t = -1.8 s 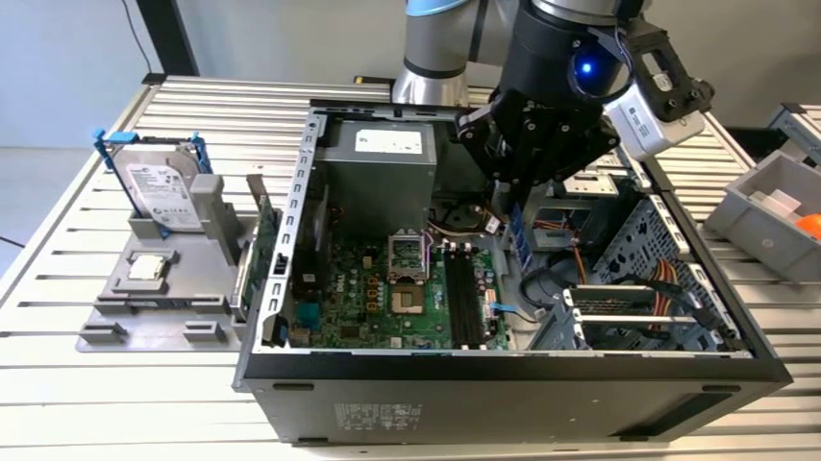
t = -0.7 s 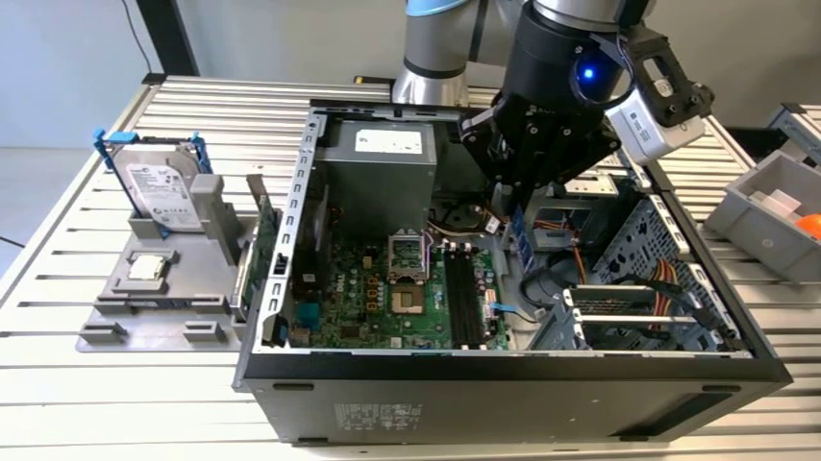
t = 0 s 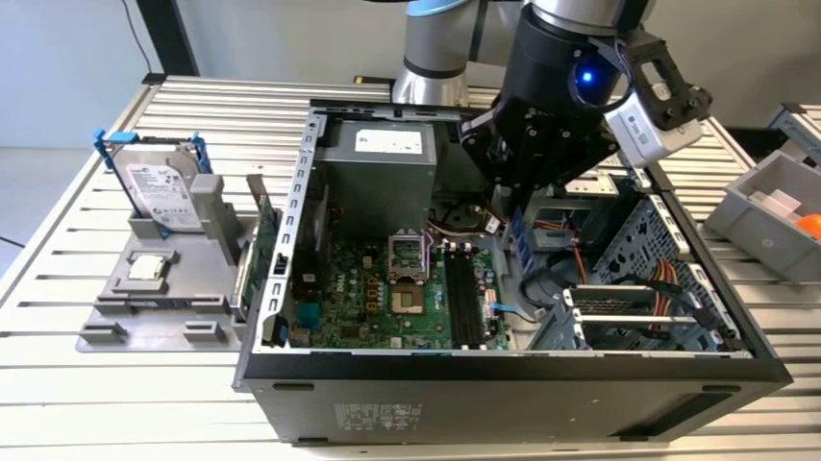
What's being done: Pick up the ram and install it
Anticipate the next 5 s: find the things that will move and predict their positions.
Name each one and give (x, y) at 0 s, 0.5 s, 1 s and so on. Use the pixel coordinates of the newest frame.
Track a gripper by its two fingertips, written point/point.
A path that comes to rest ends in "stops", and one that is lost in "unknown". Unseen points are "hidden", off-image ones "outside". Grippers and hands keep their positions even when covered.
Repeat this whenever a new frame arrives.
blue RAM stick: (518, 232) (517, 235) (517, 237) (517, 238) (517, 238) (517, 239) (516, 242) (515, 245) (514, 247) (512, 250) (513, 254)
gripper: (512, 210)/(512, 210) (510, 213)/(510, 213) (510, 216)/(510, 216) (510, 217)/(510, 217) (510, 217)/(510, 217) (510, 217)/(510, 217) (509, 220)/(509, 220) (508, 224)/(508, 224) (508, 225)/(508, 225) stops

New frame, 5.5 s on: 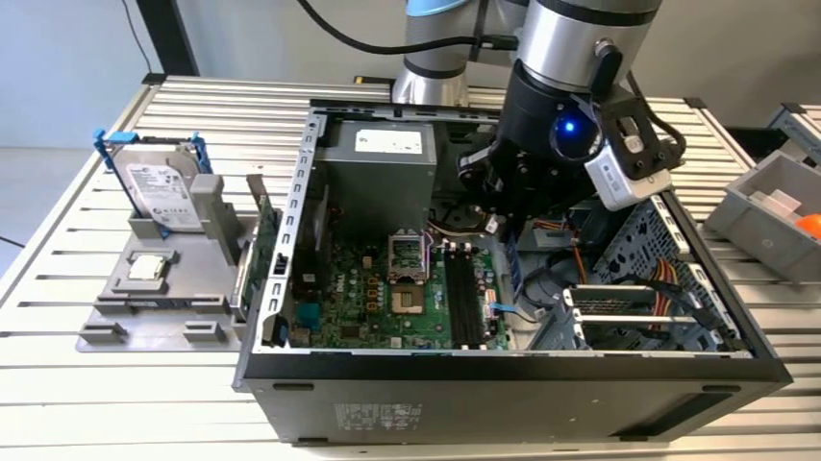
blue RAM stick: (512, 259) (510, 262) (509, 264) (508, 266) (507, 269) (505, 272) (504, 275) (503, 279) (502, 282) stops
gripper: (507, 236)/(507, 236) (506, 239)/(506, 239) (506, 240)/(506, 240) (505, 241)/(505, 241) (504, 244)/(504, 244) (502, 249)/(502, 249) (500, 254)/(500, 254) (499, 258)/(499, 258) (500, 262)/(500, 262) (501, 265)/(501, 265) (501, 269)/(501, 269)

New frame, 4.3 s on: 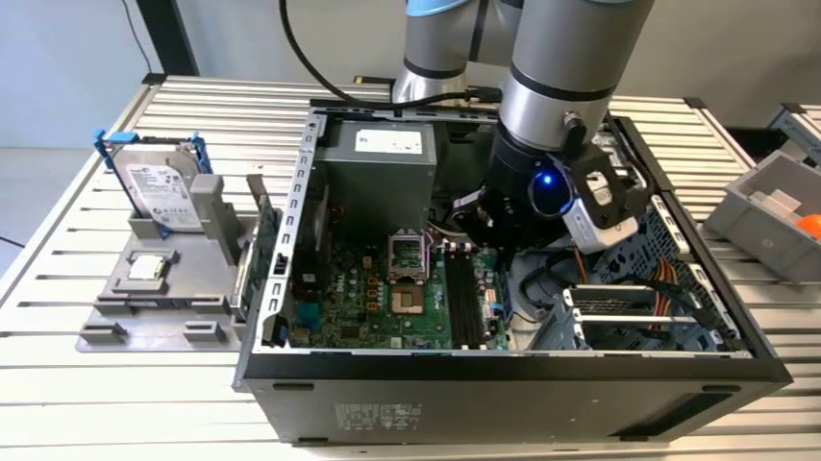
blue RAM stick: (502, 284) (499, 286) (496, 287) (494, 288) (493, 288) (491, 289) (489, 291) (488, 291) stops
gripper: (500, 264)/(500, 264) (501, 267)/(501, 267) (496, 270)/(496, 270) (493, 271)/(493, 271) (492, 271)/(492, 271) (488, 271)/(488, 271) (485, 272)/(485, 272) (484, 272)/(484, 272) stops

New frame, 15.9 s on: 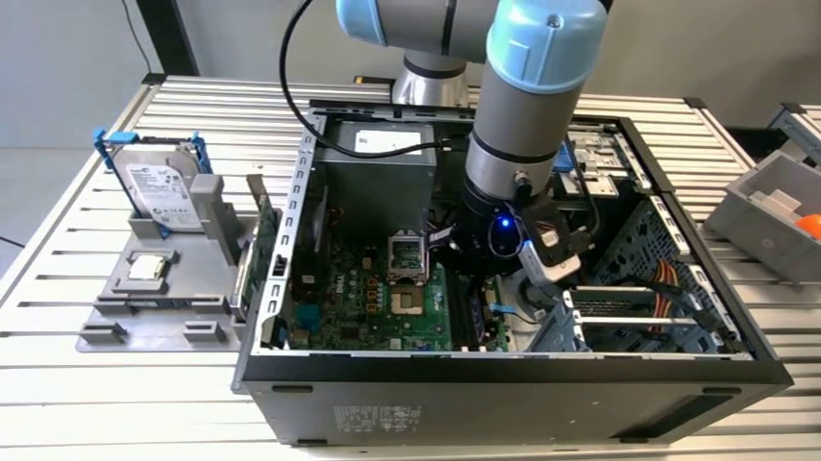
gripper: (473, 290)/(473, 290) (509, 284)/(440, 282) (511, 279)/(441, 278) (515, 269)/(443, 267) (516, 267)/(444, 265) (489, 271)/(468, 270) (478, 273)/(478, 273) stops

